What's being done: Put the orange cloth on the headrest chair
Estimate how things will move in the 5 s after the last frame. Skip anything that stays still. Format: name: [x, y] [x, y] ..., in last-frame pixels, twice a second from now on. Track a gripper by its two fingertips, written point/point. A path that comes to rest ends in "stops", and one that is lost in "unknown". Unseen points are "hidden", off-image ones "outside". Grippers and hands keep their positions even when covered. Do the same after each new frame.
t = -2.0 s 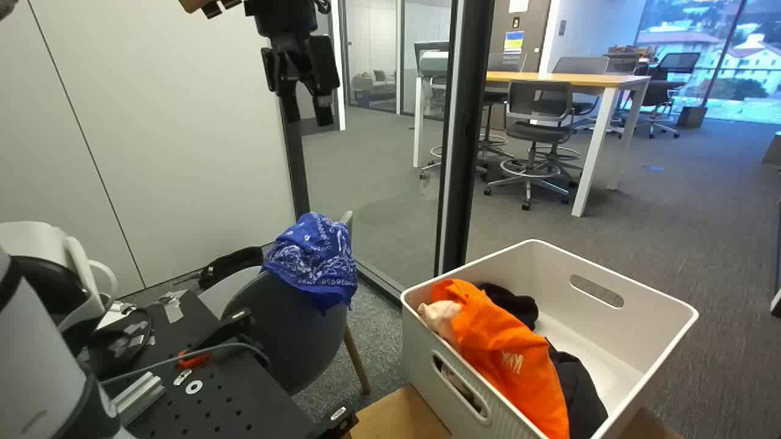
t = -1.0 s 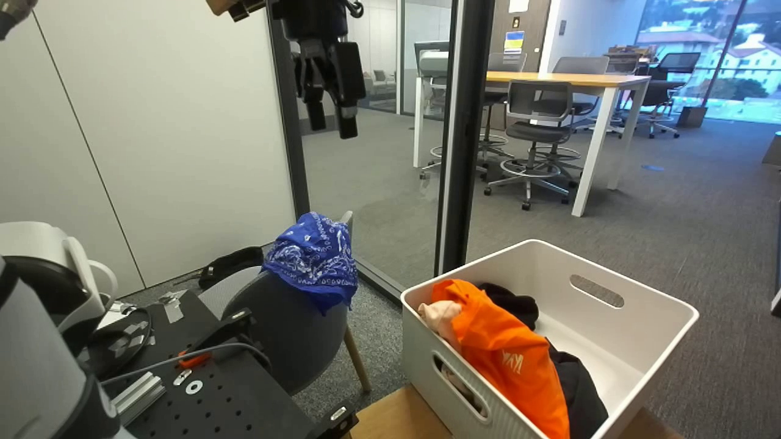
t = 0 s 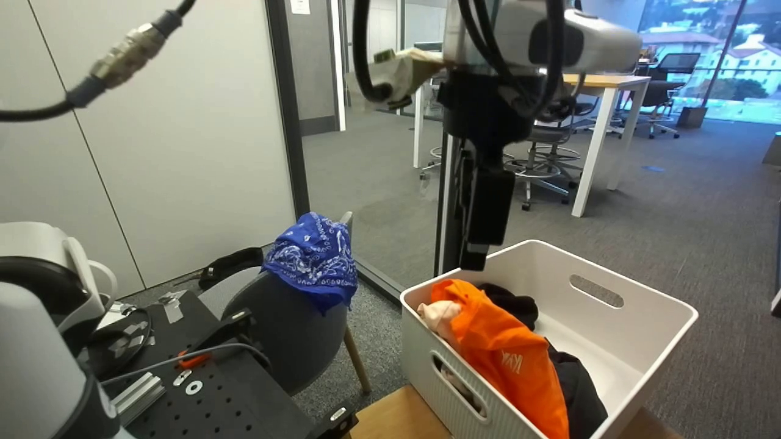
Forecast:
orange cloth: [506, 356] [506, 356] [506, 356] [506, 356] [507, 356] [508, 355] [511, 354] [511, 347] [509, 323] [478, 213] [430, 134]
peach garment: [487, 362] [487, 362] [487, 362] [487, 362] [487, 362] [487, 362] [487, 361] [487, 359] [487, 352] [488, 338] [489, 339]
gripper: [473, 267]/[464, 222] [488, 304]/[491, 257] [494, 345]/[502, 299] [501, 358]/[509, 313] [505, 359]/[511, 315] [505, 355]/[509, 324] [506, 343]/[506, 338] [505, 340]/[506, 336] [492, 267]/[491, 263] [468, 159]/[467, 156] [416, 84]/[414, 82]

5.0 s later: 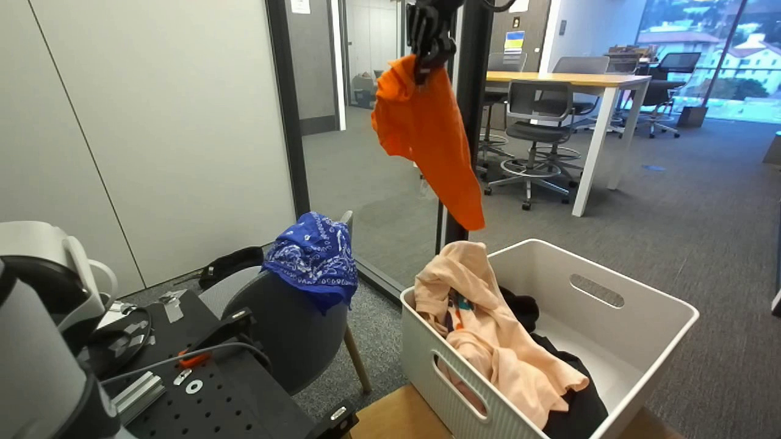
orange cloth: [430, 134] [369, 130] [339, 151] [325, 186] [328, 196] [339, 195] [338, 204] [337, 217] [337, 222] [338, 225] [340, 228]
gripper: [416, 84]/[414, 82] [353, 80]/[351, 77] [330, 123]/[328, 121] [316, 158]/[314, 156] [331, 173]/[328, 172] [346, 166]/[343, 165] [342, 179]/[340, 177] [342, 195]/[340, 194] [341, 200]/[338, 198] [343, 202]/[334, 196] [350, 201]/[327, 187]

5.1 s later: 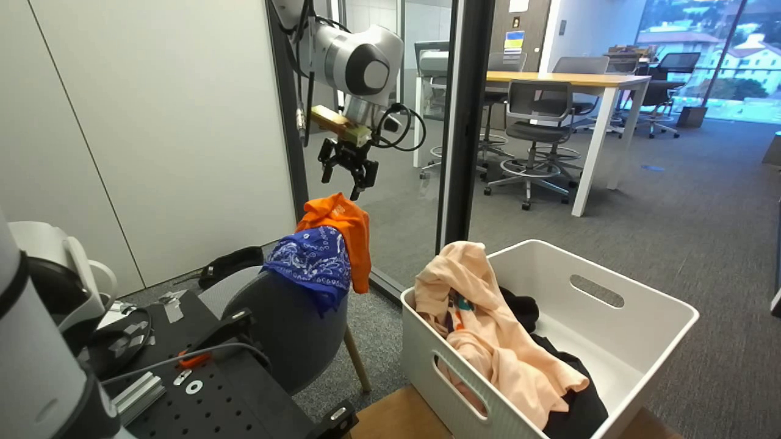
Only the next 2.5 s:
gripper: [353, 200]/[327, 184] [364, 184]/[333, 172] [353, 140]/[316, 130] [342, 63]/[293, 61] outside/[273, 2] [338, 3]/[266, 6]

